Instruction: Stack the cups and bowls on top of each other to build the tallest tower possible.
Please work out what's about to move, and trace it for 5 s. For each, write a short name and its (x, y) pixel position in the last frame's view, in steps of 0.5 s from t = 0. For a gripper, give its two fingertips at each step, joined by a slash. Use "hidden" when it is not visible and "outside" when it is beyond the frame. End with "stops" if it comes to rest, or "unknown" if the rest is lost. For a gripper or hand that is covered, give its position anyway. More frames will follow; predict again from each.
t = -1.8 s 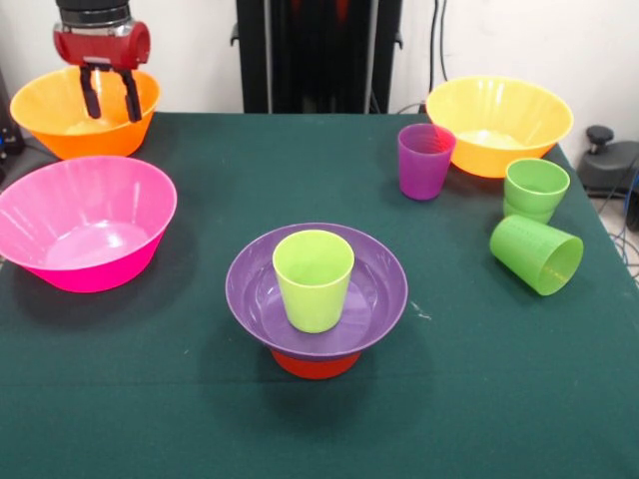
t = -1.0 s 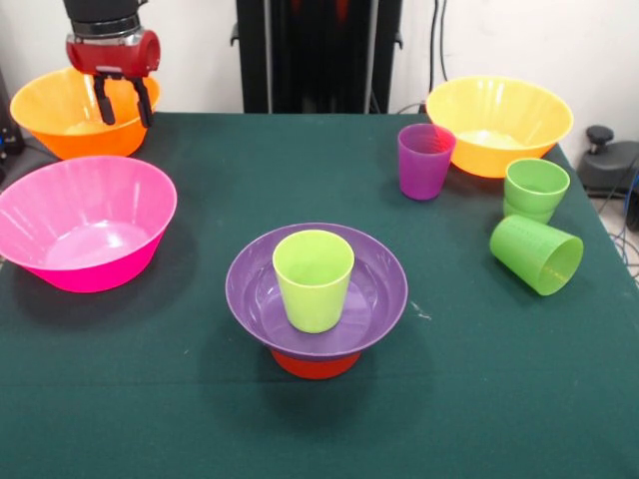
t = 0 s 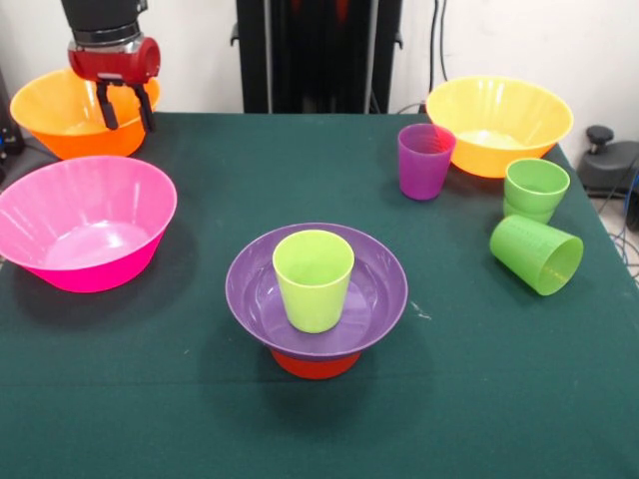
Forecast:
orange plastic bowl: (86, 112) (86, 112) (86, 112) (84, 112) (82, 111) (81, 111) (81, 111) (81, 111) (93, 113) (100, 114) (100, 114)
gripper: (149, 130)/(122, 128) (158, 138)/(132, 136) (167, 146)/(141, 144) (157, 142)/(132, 140) (120, 126)/(93, 122) (100, 118)/(75, 113) (93, 114)/(72, 109) (122, 128)/(103, 125) (143, 133)/(124, 131) (155, 129)/(137, 127) (145, 75)/(127, 73)

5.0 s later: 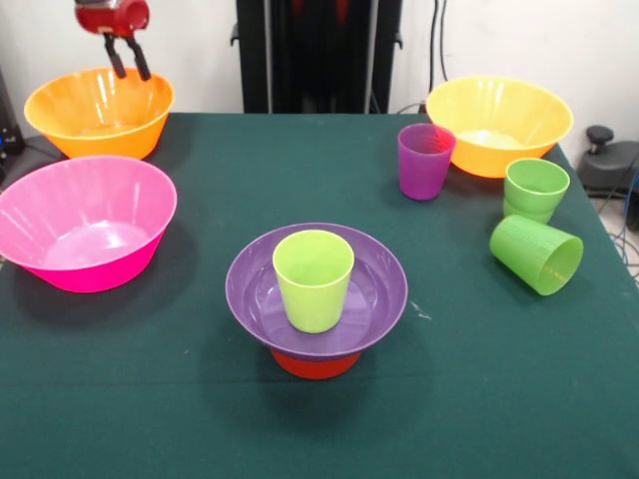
orange plastic bowl: (100, 114) (100, 114) (100, 114) (111, 106) (123, 99) (136, 95) (147, 96) (159, 104) (191, 122) (253, 161) (297, 182)
gripper: (146, 77)/(128, 75) (152, 74)/(132, 72) (160, 81)/(140, 80) (174, 112)/(157, 113) (183, 129)/(167, 131) (181, 138)/(166, 140) (190, 142)/(174, 145) (201, 148)/(185, 153) (231, 164)/(210, 170) (306, 190)/(279, 196) (384, 193)/(353, 199)

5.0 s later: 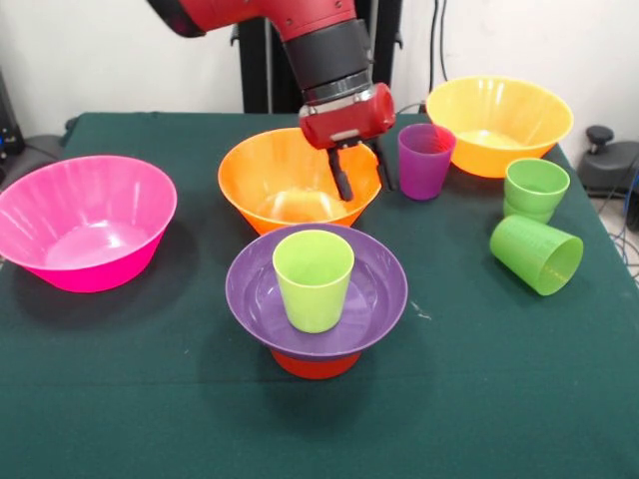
gripper: (385, 192)/(354, 198) (339, 176)/(310, 180) (290, 137)/(260, 138) (298, 100)/(267, 100) (344, 96)/(311, 97) (383, 112)/(350, 113) (389, 123)/(358, 124) (387, 125)/(355, 126) (385, 126)/(353, 126) (373, 136)/(340, 135) (357, 142)/(324, 141)

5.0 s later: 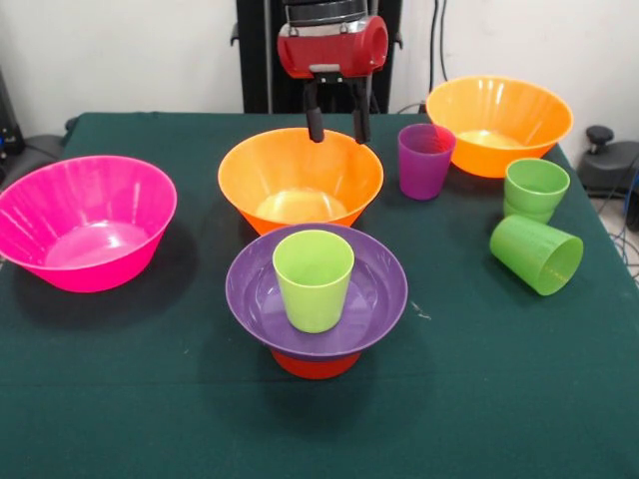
gripper: (357, 143)/(323, 141) (379, 147)/(344, 145) (409, 150)/(373, 148) (396, 163)/(363, 160) (397, 178)/(365, 174) (408, 182)/(376, 178) (410, 188)/(377, 183) (383, 194)/(352, 188) (349, 194)/(320, 188) (368, 194)/(339, 189) (417, 206)/(387, 203)

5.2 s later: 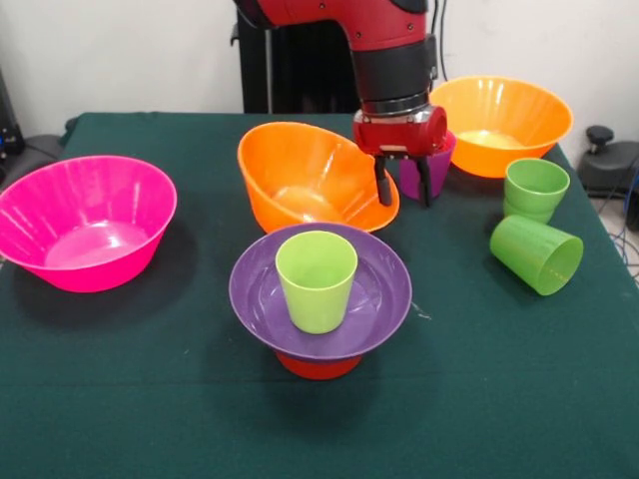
orange plastic bowl: (315, 184) (335, 188) (336, 198) (334, 201) (335, 199) (335, 196) (332, 195) stops
gripper: (421, 209)/(392, 206) (418, 209)/(390, 207) (390, 186)/(365, 183) (374, 168)/(352, 165) (375, 165)/(375, 165) (389, 165)/(375, 163) (395, 165)/(368, 163) (405, 170)/(377, 167) (431, 182)/(401, 178) (414, 199)/(386, 194) (396, 210)/(368, 205)

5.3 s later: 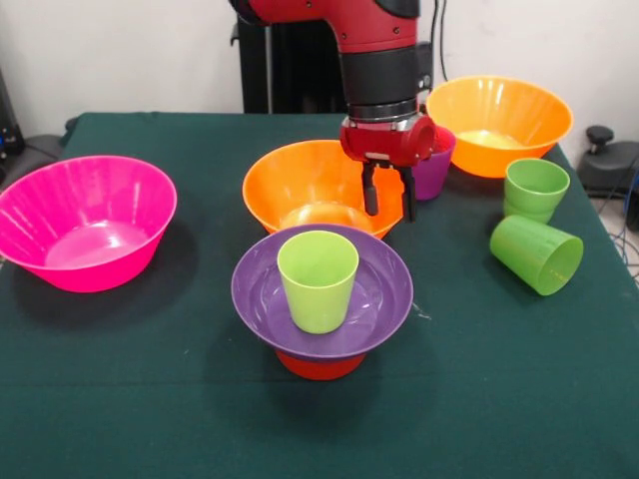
orange plastic bowl: (327, 195) (335, 196) (337, 196) (341, 194) (350, 188) (351, 187) (352, 187) (352, 187) (352, 187) stops
gripper: (404, 221)/(376, 215) (433, 222)/(404, 217) (435, 221)/(406, 217) (430, 232)/(401, 227) (432, 241)/(403, 236) (432, 242)/(403, 236) (433, 242)/(404, 236) (432, 242)/(404, 237) (432, 242)/(404, 236) (430, 243)/(402, 238) (425, 246)/(396, 240)

